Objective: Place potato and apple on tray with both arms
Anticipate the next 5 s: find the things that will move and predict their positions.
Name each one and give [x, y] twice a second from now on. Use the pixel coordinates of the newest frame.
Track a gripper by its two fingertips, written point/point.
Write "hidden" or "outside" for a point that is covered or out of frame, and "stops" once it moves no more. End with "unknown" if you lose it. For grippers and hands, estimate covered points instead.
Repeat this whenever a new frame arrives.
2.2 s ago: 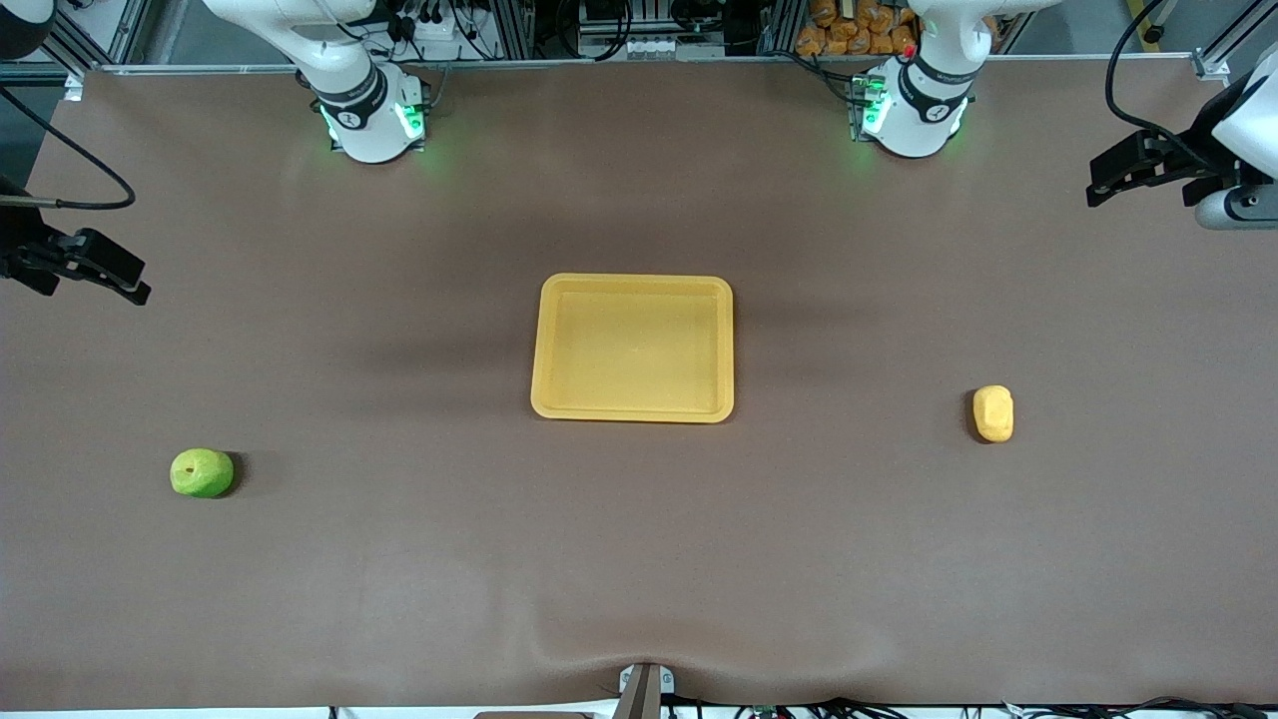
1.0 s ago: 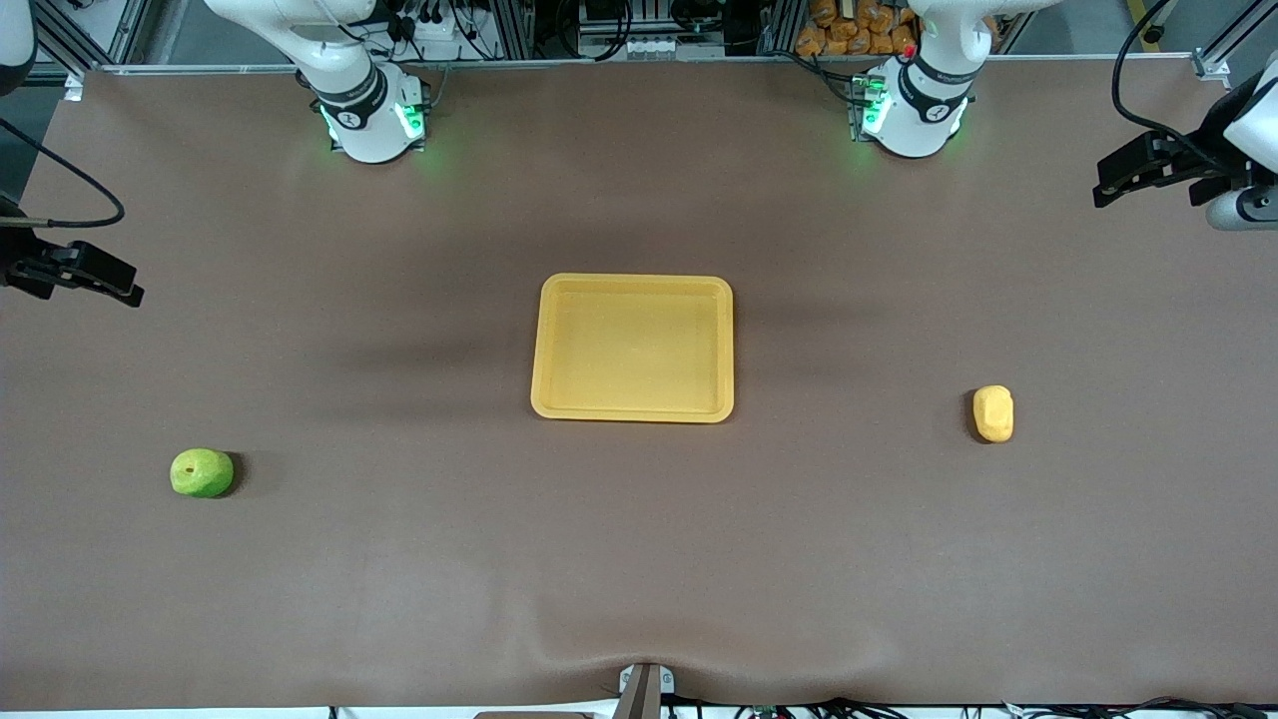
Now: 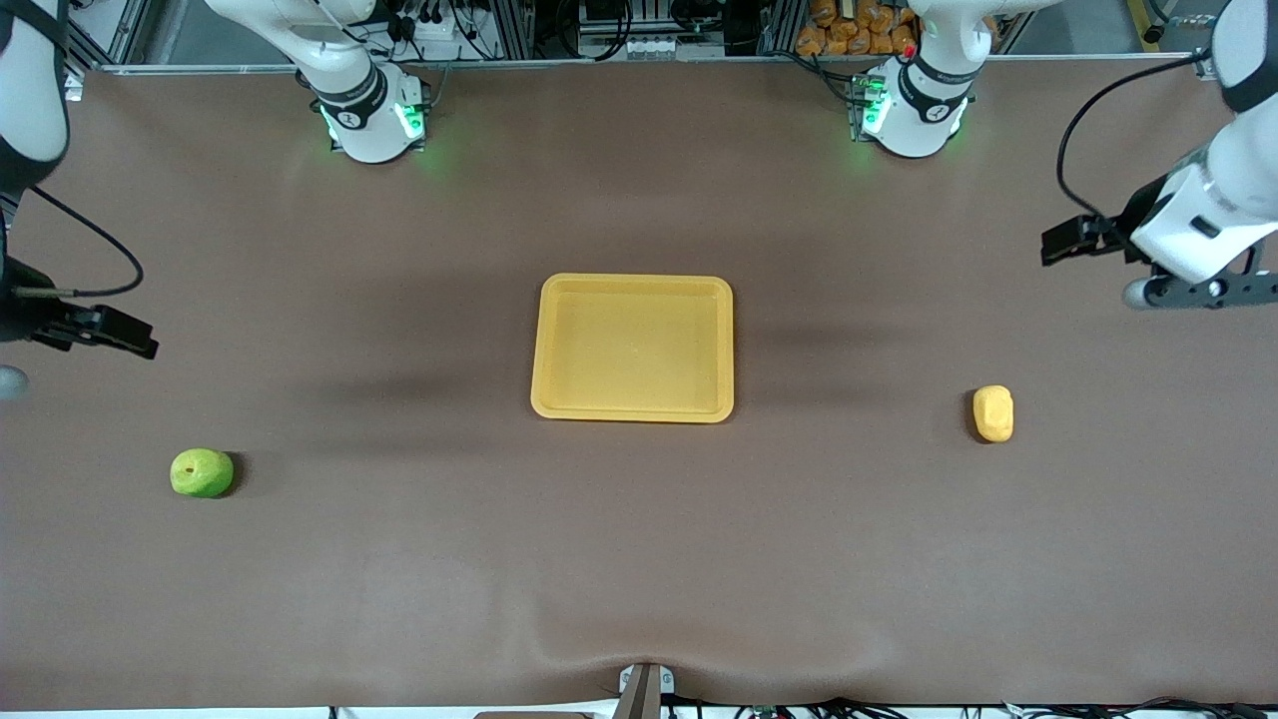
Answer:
yellow potato: [992, 413] [992, 413] [992, 413] [992, 413] [992, 413] [992, 413] [992, 413] [992, 413] [977, 403] [932, 387] [858, 368]
robot's left gripper: [1053, 265]/[1132, 261] [1034, 340]/[1103, 335] [1015, 405]/[1076, 401] [1007, 422]/[1065, 420] [995, 426]/[1051, 425] [986, 427]/[1040, 425] [984, 424]/[1032, 423] [987, 423]/[1018, 422] [970, 411]/[1000, 412] [931, 393]/[962, 398] [846, 375]/[877, 377]
robot's right gripper: [73, 343]/[151, 351] [88, 381]/[162, 389] [111, 410]/[180, 418] [131, 431]/[195, 440] [118, 455]/[179, 461] [133, 468]/[192, 474] [148, 473]/[205, 477] [163, 466]/[216, 472] [182, 467]/[226, 472] stops

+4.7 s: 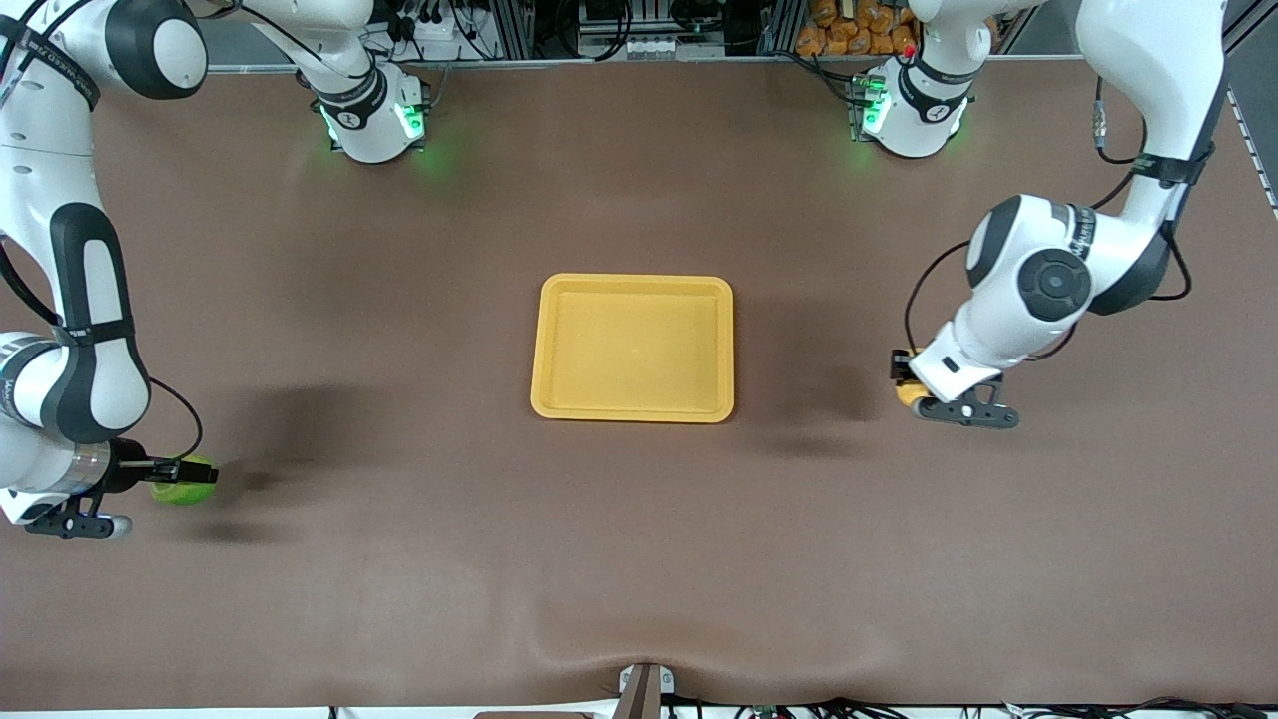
green apple: [184, 479] [189, 468] [190, 450] [204, 423] [243, 382] [285, 346] [361, 334] [429, 324] [478, 320] [526, 328] [552, 334]
yellow potato: [915, 382] [824, 361] [753, 346] hidden hidden hidden hidden hidden hidden [703, 352] [703, 352]
robot's left gripper: [905, 387]/[936, 391] [810, 367]/[841, 368] [748, 358]/[779, 358] [707, 352]/[736, 354] [701, 360]/[729, 363] [694, 358]/[721, 361] [694, 358]/[721, 360] [691, 360]/[724, 361] [681, 368]/[733, 368] [750, 381]/[812, 373] [854, 384]/[928, 378]
robot's right gripper: [165, 473]/[211, 476] [178, 471]/[225, 468] [171, 446]/[222, 440] [185, 419]/[236, 413] [221, 376]/[276, 371] [264, 335]/[321, 332] [327, 318]/[384, 319] [401, 316]/[456, 320] [451, 307]/[505, 315] [501, 313]/[551, 322] [525, 324]/[574, 331]

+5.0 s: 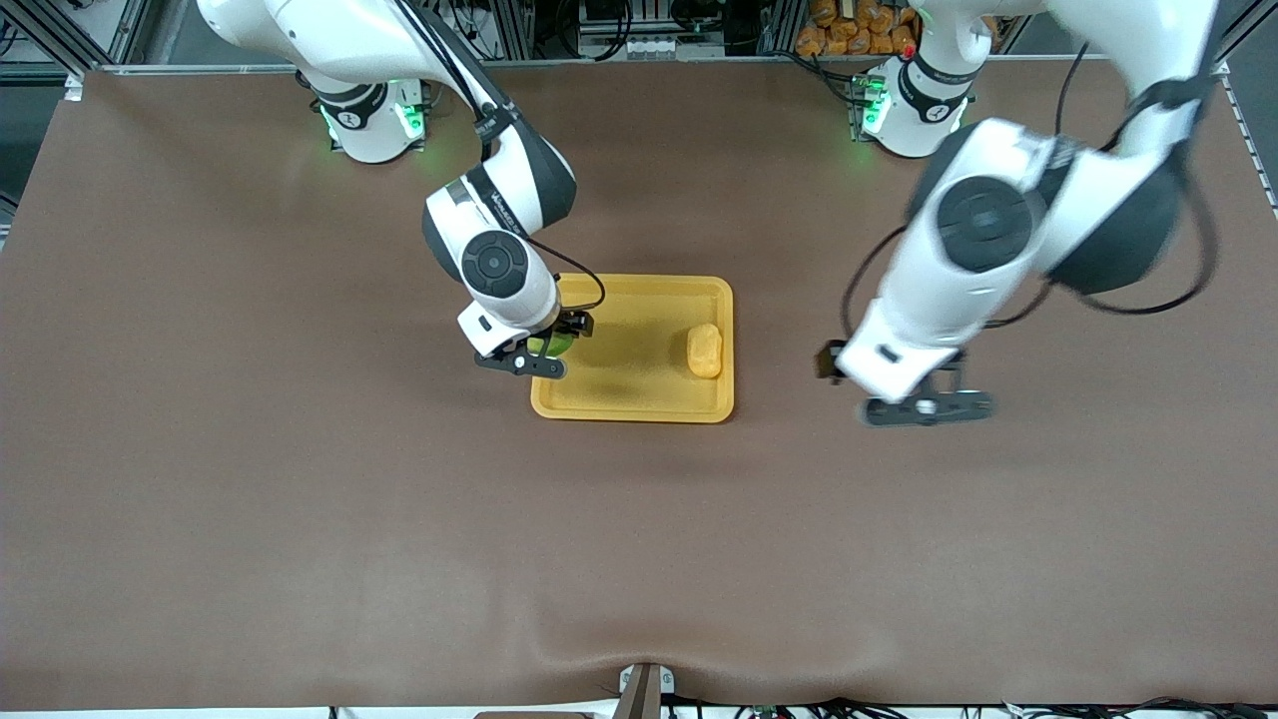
robot's left gripper: [844, 383]/[917, 377] [1004, 356]/[1090, 346] [1080, 285]/[1172, 277] [1111, 219]/[1206, 211] [1090, 203]/[1184, 197] [1091, 199]/[1184, 193] [1094, 199]/[1187, 193] [1087, 198]/[1180, 193] [1087, 197]/[1180, 192] [1088, 192]/[1181, 187] [1089, 183]/[1182, 177]
robot's right gripper: [525, 323]/[573, 330] [546, 333]/[593, 339] [554, 336]/[600, 341] [549, 339]/[595, 345] [545, 341]/[595, 348] [531, 340]/[587, 349] [476, 347]/[537, 362] [400, 353]/[463, 376] [310, 360]/[375, 381] [240, 363]/[310, 375] [162, 371]/[237, 372]

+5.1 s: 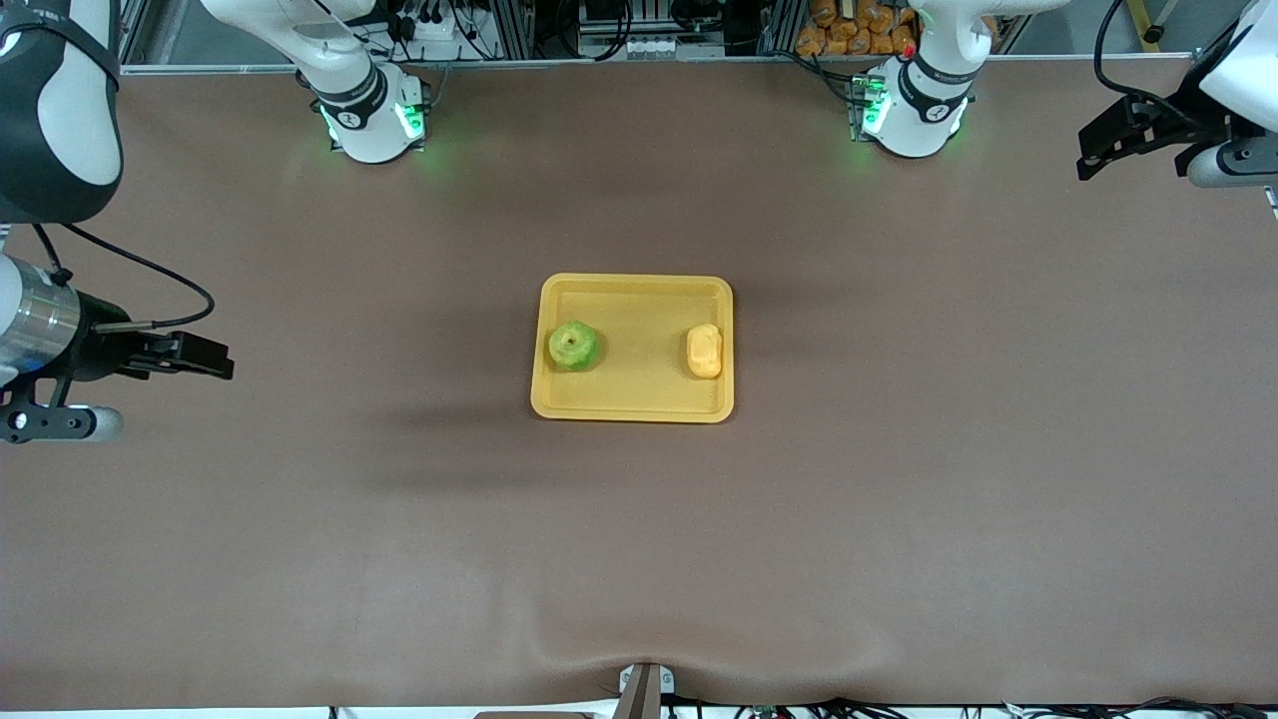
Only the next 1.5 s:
robot's right gripper: [151, 371]/[227, 370] [104, 347]/[186, 342] [101, 306]/[182, 298] [92, 279]/[176, 261]

